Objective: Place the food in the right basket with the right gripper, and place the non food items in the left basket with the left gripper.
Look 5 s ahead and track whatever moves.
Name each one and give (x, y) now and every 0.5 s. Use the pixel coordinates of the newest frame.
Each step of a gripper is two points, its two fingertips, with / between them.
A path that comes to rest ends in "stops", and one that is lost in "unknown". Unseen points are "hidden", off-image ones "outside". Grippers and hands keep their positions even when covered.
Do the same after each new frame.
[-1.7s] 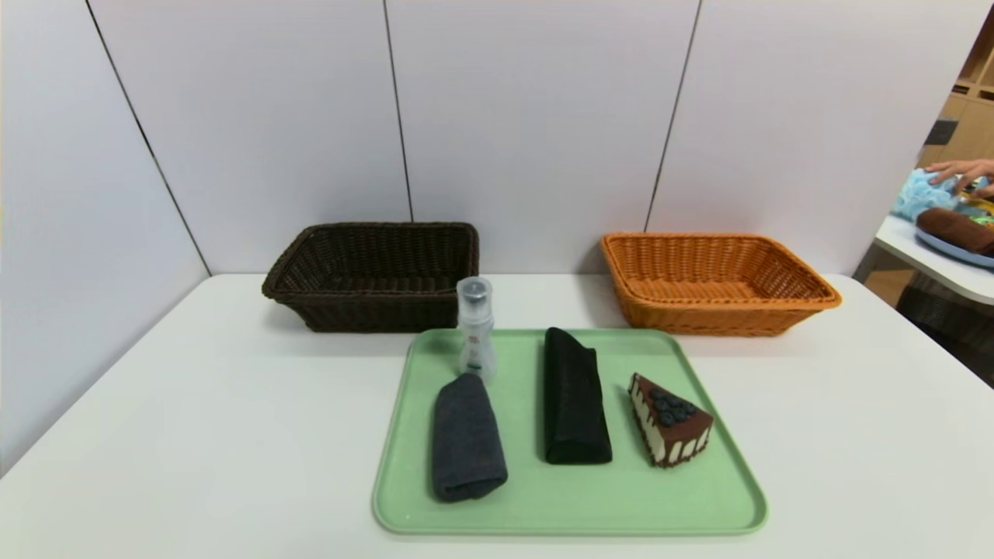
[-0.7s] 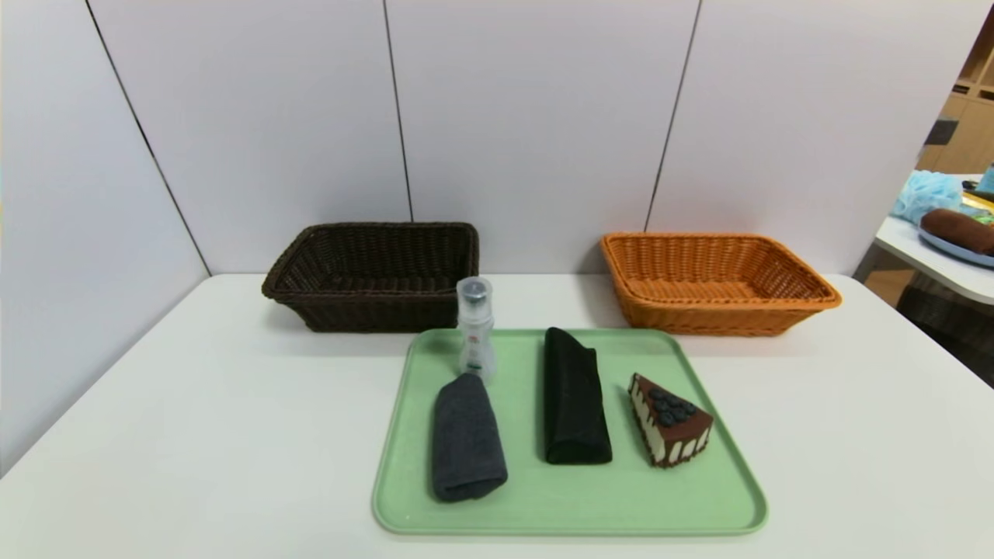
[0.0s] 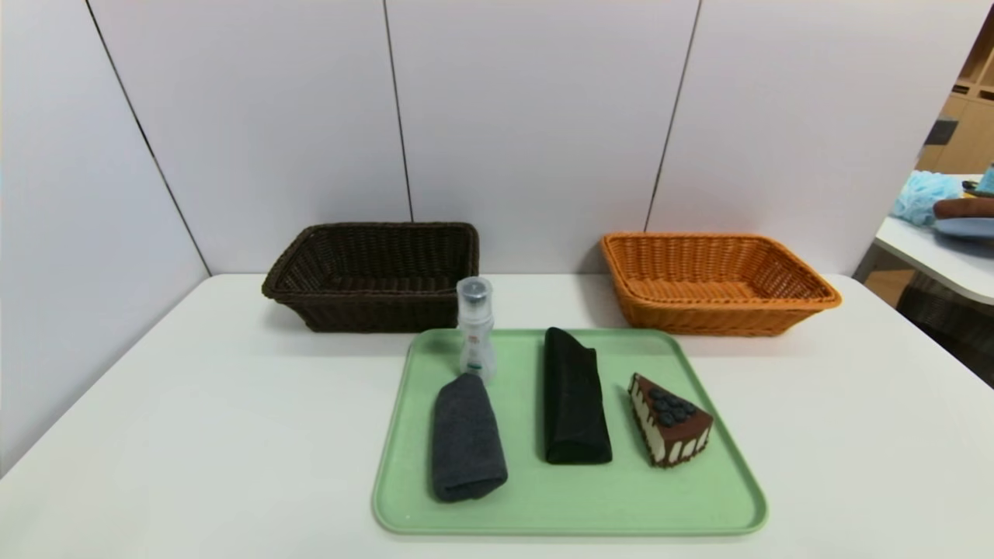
chocolate cake slice: (669, 421) (669, 421) (669, 421) (669, 421) (669, 421) (669, 421) (669, 421) (669, 421) (669, 424) (676, 430) (683, 383)
left gripper: outside outside (253, 419)/(259, 425) (307, 441)/(314, 447) (353, 461)/(360, 467) stops
right gripper: outside outside (721, 379)/(795, 346) (708, 410)/(777, 374) (696, 441)/(756, 399) (663, 422)/(718, 394) (634, 409)/(685, 392) (637, 436)/(687, 405) (646, 447)/(686, 414) (670, 445)/(695, 417) (681, 403)/(703, 372)

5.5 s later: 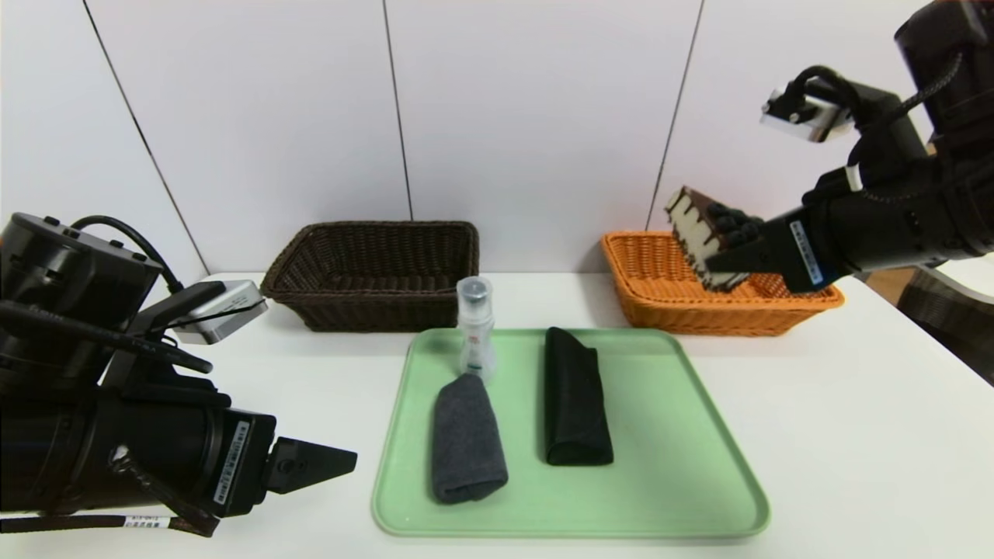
chocolate cake slice: (710, 239) (708, 206) (701, 215) (695, 246) (691, 262) (696, 284) (701, 289) stops
right gripper: (705, 264)/(730, 234) (698, 225)/(720, 200) (690, 229)/(711, 207) (684, 258)/(704, 238) (679, 275)/(699, 255) (667, 279)/(703, 260) (669, 274)/(712, 252) (694, 248)/(740, 226) (734, 260)/(791, 238) (787, 342)/(860, 313) (826, 413)/(902, 370)

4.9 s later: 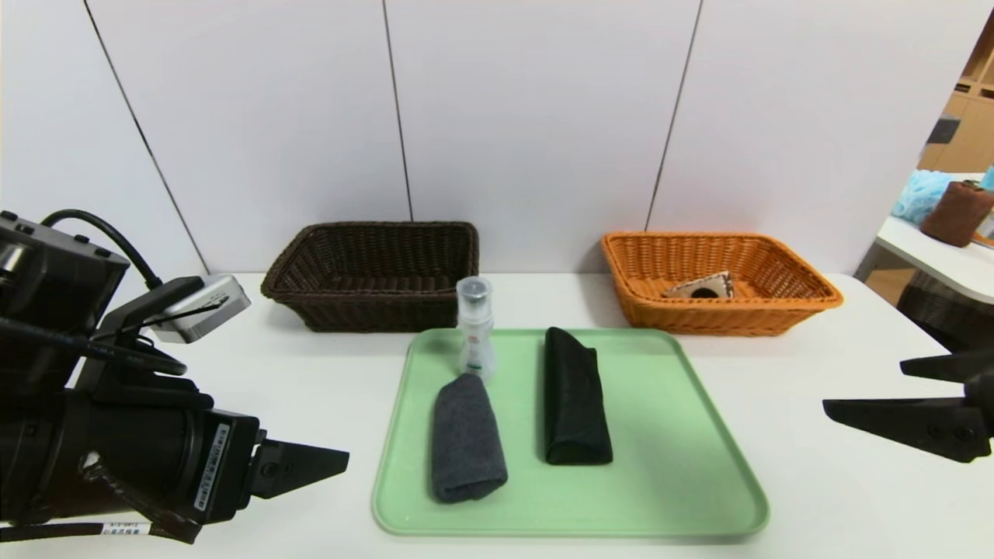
left gripper: (342, 453)/(349, 460) (371, 409)/(407, 431) (401, 365)/(464, 402) (416, 373)/(478, 393) (431, 380)/(492, 384) (441, 391)/(502, 387) (442, 390)/(501, 386) (442, 388)/(500, 383) (437, 358)/(501, 353) (442, 334)/(515, 333) (434, 335)/(502, 343)
right gripper: (823, 407)/(899, 365) (834, 429)/(909, 384) (845, 452)/(919, 404) (846, 456)/(919, 407) (846, 461)/(919, 410) (846, 463)/(918, 413) (845, 464)/(916, 415) stops

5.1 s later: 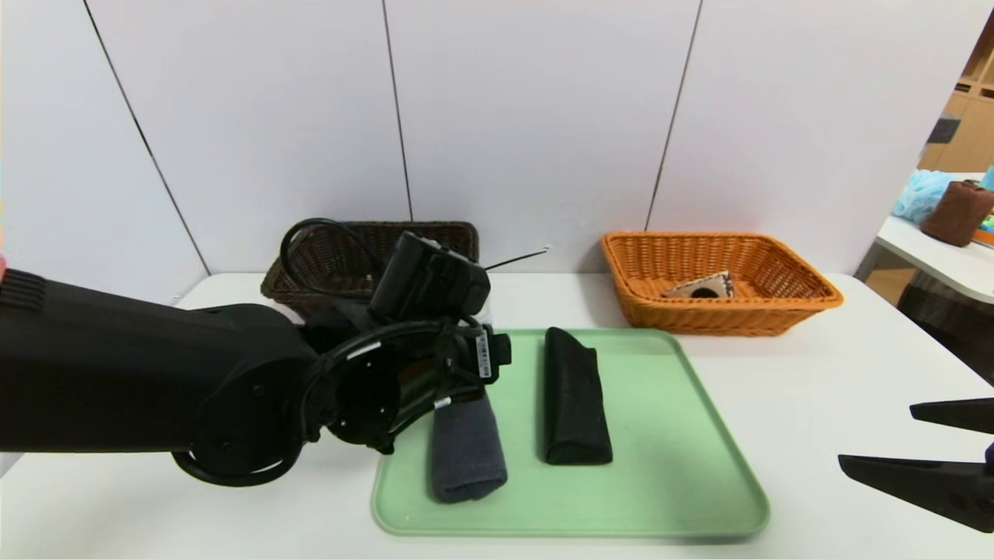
small white bottle: (475, 329) hidden hidden hidden hidden hidden hidden hidden hidden (485, 307) (486, 272)
left gripper: (433, 335)/(500, 345) (444, 345)/(511, 355) (450, 346)/(518, 356) (450, 342)/(516, 350) (451, 337)/(508, 343) (456, 336)/(497, 340) (460, 335)/(490, 338) (461, 334)/(490, 337) (465, 334)/(496, 338) (470, 319)/(502, 323) (471, 284)/(505, 288)

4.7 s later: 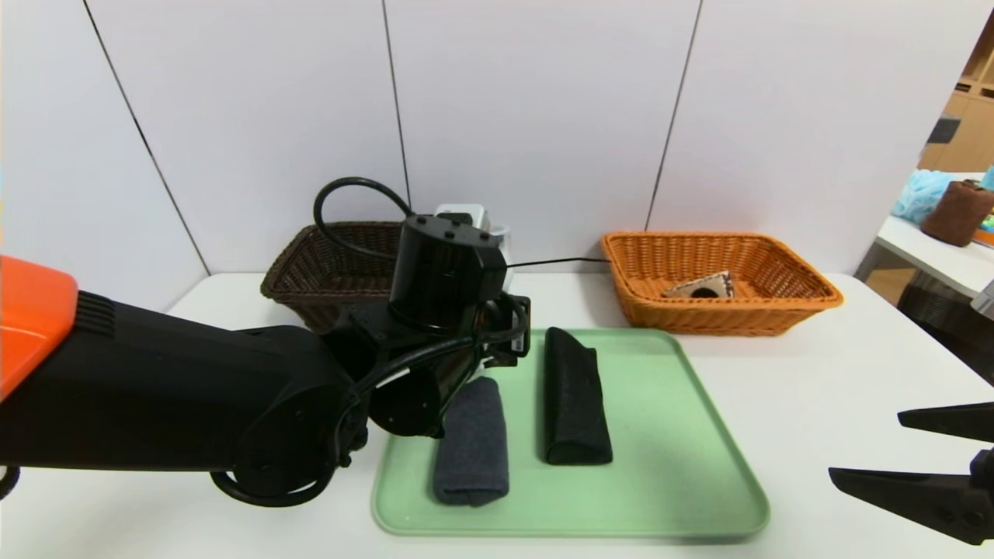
small white bottle: (486, 292) (484, 256) (448, 225) (412, 195) (404, 206) (398, 220) (399, 225) (398, 234) (399, 245) (402, 250) (406, 251)
left gripper: (472, 301)/(505, 306) (468, 268)/(502, 273) (432, 237)/(464, 241) (397, 205)/(427, 209) (389, 215)/(417, 218) (384, 227)/(410, 231) (386, 233)/(412, 236) (384, 241)/(411, 244) (375, 247)/(421, 250) (366, 238)/(421, 242) (358, 223)/(417, 229)

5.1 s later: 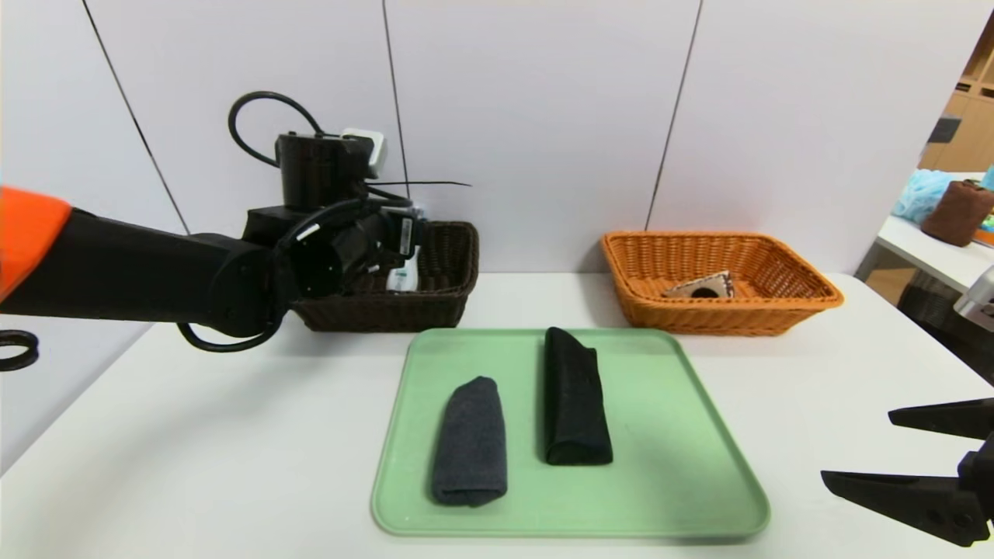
rolled grey towel: (471, 444) (471, 444) (471, 444) (471, 444) (471, 444) (471, 444) (471, 444) (471, 444) (471, 444) hidden (429, 199)
left gripper: (356, 219)/(416, 225) (374, 273)/(444, 285) (393, 326)/(472, 344) (417, 378)/(494, 400) (437, 411)/(507, 431) (442, 426)/(508, 440) (447, 434)/(503, 445) (454, 439)/(496, 448) (461, 444)/(489, 452) (473, 403)/(507, 418) (417, 232)/(448, 250)

